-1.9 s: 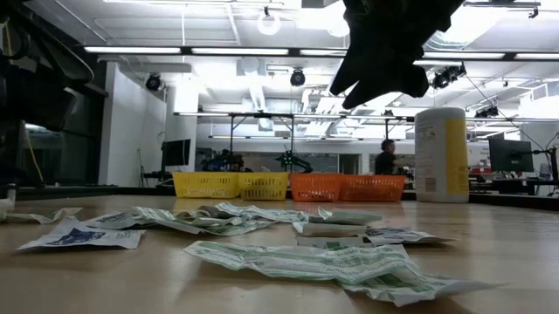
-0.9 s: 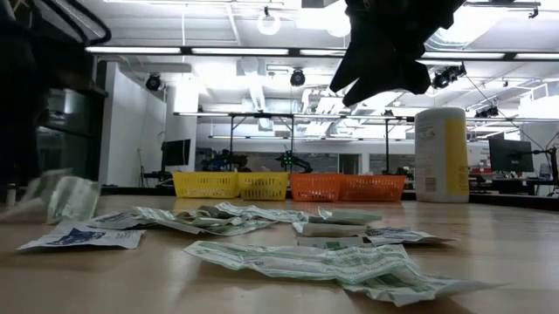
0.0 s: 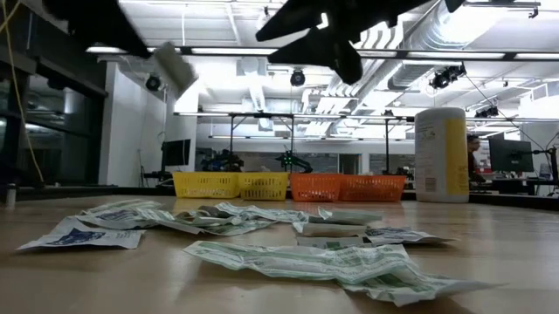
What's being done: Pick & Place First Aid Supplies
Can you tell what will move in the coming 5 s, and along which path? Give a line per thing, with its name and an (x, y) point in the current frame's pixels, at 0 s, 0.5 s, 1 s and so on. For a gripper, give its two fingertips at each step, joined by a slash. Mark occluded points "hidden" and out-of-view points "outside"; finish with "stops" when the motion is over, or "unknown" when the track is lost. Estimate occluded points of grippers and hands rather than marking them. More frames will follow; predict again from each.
green and white wrapped bandage: (174, 69) (212, 7) (223, 14) (232, 20) (232, 21) (245, 31) (282, 58) (336, 108) (355, 146) (356, 166) hidden
robot's left gripper: (151, 57)/(151, 57) (188, 1)/(188, 1) (205, 15)/(205, 15) (208, 11)/(208, 11) (208, 11)/(208, 11) (207, 11)/(208, 11) outside (185, 1)/outside (181, 2)/outside (178, 7)/outside (180, 28)/(189, 18)
robot's right gripper: (259, 37)/(269, 56) (252, 17)/(263, 35) (249, 10)/(262, 33) (244, 11)/(256, 39) (248, 26)/(250, 31) (251, 34)/(251, 35) (295, 59)/(295, 59) (355, 111)/(355, 111) (371, 150)/(371, 150) (363, 160)/(363, 160) (365, 157)/(366, 151)

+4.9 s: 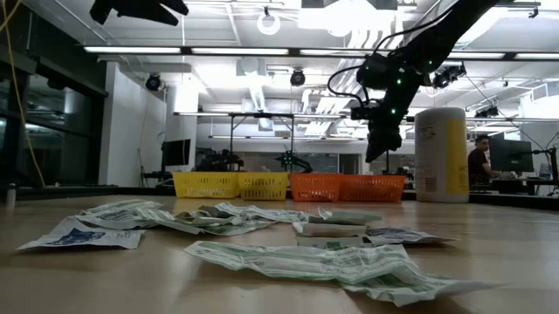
green and white wrapped bandage: (121, 208) (121, 208) (121, 208) (121, 208) (121, 208) (121, 208) (122, 207) (125, 205) (157, 154) (200, 62) hidden
robot's left gripper: (179, 23)/(188, 13) (168, 83)/(179, 74) (135, 152)/(149, 144) (118, 198)/(132, 185) (112, 212)/(127, 192) (120, 220)/(142, 189) (140, 215)/(158, 190) (152, 205)/(155, 202) (181, 161)/(181, 160) (216, 30)/(216, 30) outside
robot's right gripper: (366, 161)/(367, 156) (342, 130)/(345, 129) (335, 111)/(339, 115) (334, 89)/(339, 96) (335, 84)/(341, 92) (335, 84)/(341, 92) (335, 84)/(341, 92) (335, 84)/(341, 92) (335, 84)/(341, 92) (304, 38)/(309, 52) (268, 0)/(274, 16)

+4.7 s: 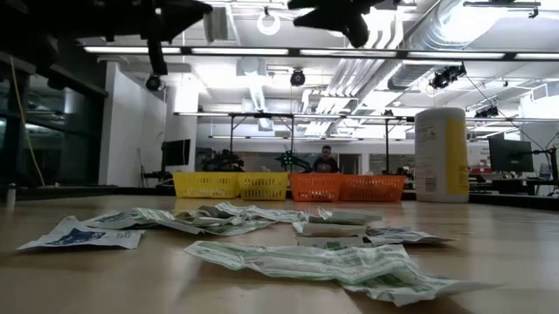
green and white wrapped bandage: (217, 24) hidden hidden hidden hidden hidden hidden (238, 9) (310, 82) (354, 136) (358, 161)
robot's left gripper: (212, 8)/(212, 8) outside outside outside outside outside outside outside outside (215, 29)/(225, 10) (216, 42)/(226, 23)
robot's right gripper: (289, 9)/(294, 23) outside/(267, 4) outside/(265, 4) outside/(254, 1) outside/(242, 2) outside outside (246, 22)/(246, 22) (334, 96)/(334, 96) (368, 142)/(368, 142) (372, 168)/(372, 168)

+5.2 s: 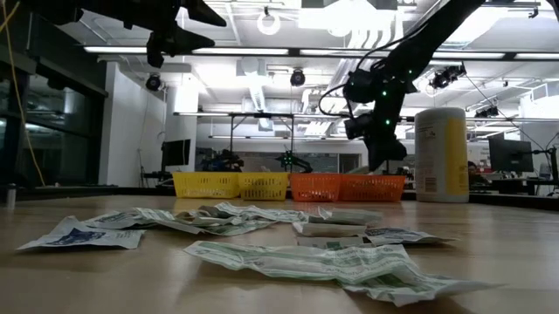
robot's left gripper: (216, 42)/(226, 23) (215, 50)/(226, 32) (210, 77)/(220, 56) (193, 127)/(208, 97) (207, 158)/(225, 120) (210, 190)/(232, 154) (233, 199)/(256, 167) (231, 201)/(255, 173) (220, 209)/(245, 182) (212, 213)/(238, 185) (211, 214)/(237, 187)
robot's right gripper: (372, 171)/(371, 170) (372, 164)/(370, 156) (360, 136)/(359, 129) (336, 107)/(339, 112) (339, 87)/(342, 98) (341, 77)/(347, 87) (341, 75)/(347, 85) (342, 76)/(348, 86) (344, 78)/(350, 87) (332, 67)/(339, 85) (297, 123)/(298, 124)

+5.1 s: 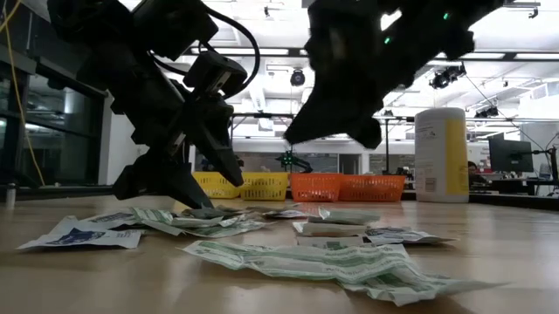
green and white wrapped bandage: (256, 208) (256, 208) (256, 205) (255, 202) (253, 202) (252, 201) (260, 175) (280, 113) (293, 58) (298, 24) (299, 16)
robot's left gripper: (211, 214)/(237, 187) (210, 215)/(236, 187) (211, 215)/(237, 187) (216, 211)/(242, 183) (222, 206)/(248, 177) (232, 195)/(245, 180) (229, 196)/(229, 196) (244, 143)/(244, 143) (270, 63)/(270, 63) (278, 20)/(278, 20) (277, 21)/(277, 21)
robot's right gripper: (287, 135)/(288, 136) (289, 187)/(289, 187) (289, 193)/(289, 193) (290, 214)/(290, 214) (287, 211)/(287, 211) (284, 209)/(284, 209) (283, 200)/(283, 200) (302, 98)/(302, 98) outside/(310, 2) outside/(314, 23) (314, 15)/(315, 24)

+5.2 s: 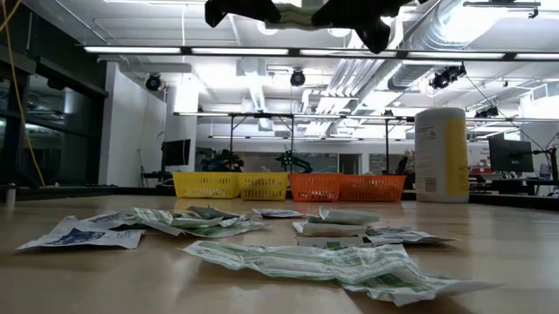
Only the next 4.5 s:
green and white wrapped bandage: (299, 17) (325, 54) (350, 91) (369, 130) (360, 156) (362, 163) hidden hidden hidden hidden
robot's left gripper: (277, 22)/(277, 22) (256, 34)/(262, 29) (214, 40)/(222, 37) (208, 42)/(219, 39) (201, 47)/(212, 44) (197, 49)/(210, 45) (196, 49)/(209, 46) (195, 52)/(207, 48) (170, 66)/(181, 64) (137, 108)/(147, 89)
robot's right gripper: (313, 21)/(313, 22) (319, 55)/(319, 55) (359, 93)/(359, 93) (377, 125)/(377, 125) (366, 149)/(366, 149) (367, 160)/(367, 160) (373, 162)/(375, 163) (352, 132)/(355, 136) (332, 109)/(334, 116) (329, 87)/(331, 92)

